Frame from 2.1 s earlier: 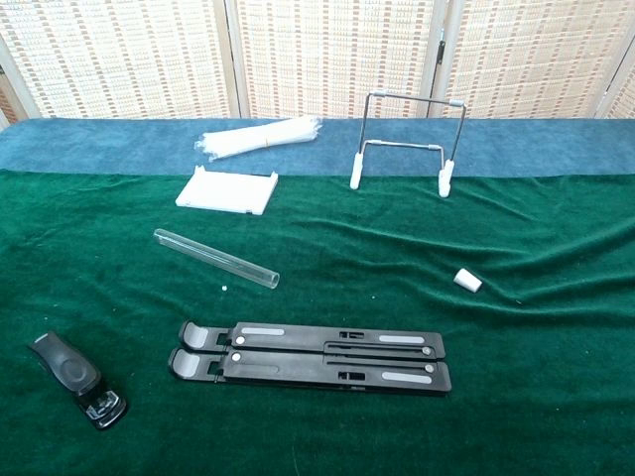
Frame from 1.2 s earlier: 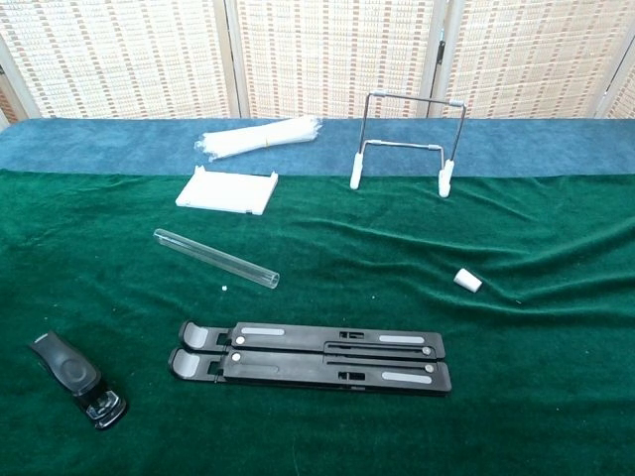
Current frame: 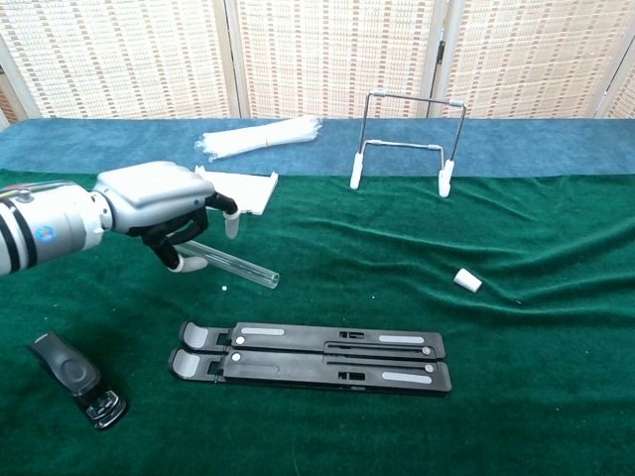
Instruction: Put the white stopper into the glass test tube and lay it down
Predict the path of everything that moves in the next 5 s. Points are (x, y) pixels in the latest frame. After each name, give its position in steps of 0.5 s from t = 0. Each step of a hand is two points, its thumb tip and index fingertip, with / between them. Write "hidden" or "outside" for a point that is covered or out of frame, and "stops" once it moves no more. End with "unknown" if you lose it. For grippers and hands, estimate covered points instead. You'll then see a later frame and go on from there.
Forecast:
glass test tube: (216, 258) (216, 258) (216, 259) (219, 258) (208, 244) (170, 225) (155, 225) (157, 230) (164, 236) stops
white stopper: (467, 281) (467, 281) (467, 281) (467, 281) (467, 281) (467, 281) (467, 281) (473, 282) (487, 288) (497, 291) (496, 290)
left robot hand: (203, 263)/(232, 235) (212, 269)/(230, 249) (213, 269)/(225, 253) (216, 266)/(225, 250) (204, 252)/(211, 233) (165, 233)/(172, 213) (150, 234)/(158, 214) (151, 240)/(159, 220) (157, 246)/(165, 226) stops
right robot hand: outside outside outside outside outside (586, 218)/(551, 223) (506, 248)/(477, 258) (490, 257)/(464, 271) (511, 266)/(483, 280) (530, 257)/(497, 269) (534, 261)/(496, 246)

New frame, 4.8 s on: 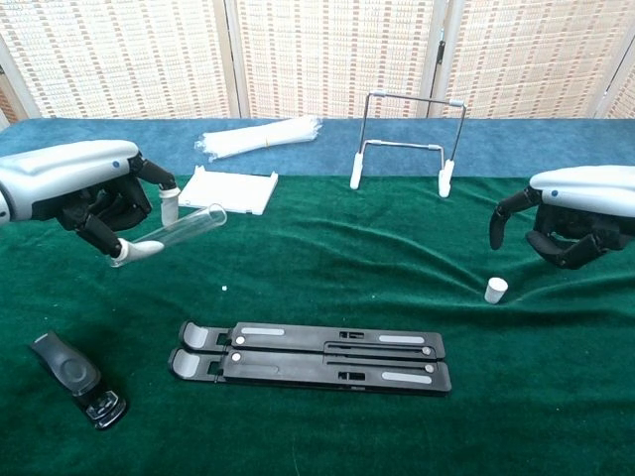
glass test tube: (169, 235) (167, 237) (167, 239) (168, 243) (168, 245) (165, 245) (186, 238) (245, 226) (290, 234) stops
white stopper: (496, 290) (496, 290) (496, 290) (496, 290) (497, 291) (494, 291) (476, 252) (433, 162) (377, 139) (367, 150) (357, 161)
left robot hand: (161, 246)/(170, 226) (161, 247)/(168, 227) (161, 250)/(168, 230) (162, 253)/(168, 234) (161, 256)/(169, 237) (159, 256)/(167, 237) (180, 245)/(188, 227) (239, 236)/(244, 219) (283, 247)/(287, 230) (286, 249)/(290, 232) (288, 250)/(292, 234)
right robot hand: (529, 236)/(495, 246) (542, 298)/(497, 245) (525, 294)/(493, 262) (513, 293)/(491, 276) (507, 295)/(491, 281) (502, 295)/(488, 283) (488, 255)/(472, 242) (447, 163)/(432, 147) (393, 140)/(376, 121) (383, 151)/(365, 133) (372, 162)/(354, 144)

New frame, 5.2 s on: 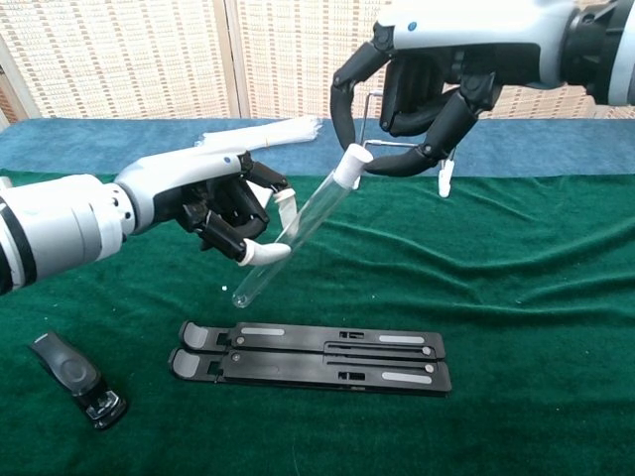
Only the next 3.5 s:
glass test tube: (294, 237) (291, 242) (288, 248) (258, 246) (202, 246) (209, 256) (213, 264) (213, 264)
white stopper: (352, 166) (344, 177) (337, 185) (352, 242) (288, 246) (289, 254) stops
left robot hand: (288, 250)/(292, 234) (287, 252)/(291, 235) (283, 254)/(288, 238) (264, 249)/(267, 233) (214, 248)/(215, 235) (219, 252)/(223, 234) (182, 221)/(199, 177) (60, 166)/(77, 112)
right robot hand: (367, 166)/(350, 148) (358, 178)/(341, 161) (351, 185)/(334, 171) (366, 160)/(295, 69) (496, 133)/(436, 45) (563, 150)/(510, 69) (607, 157)/(559, 75) outside

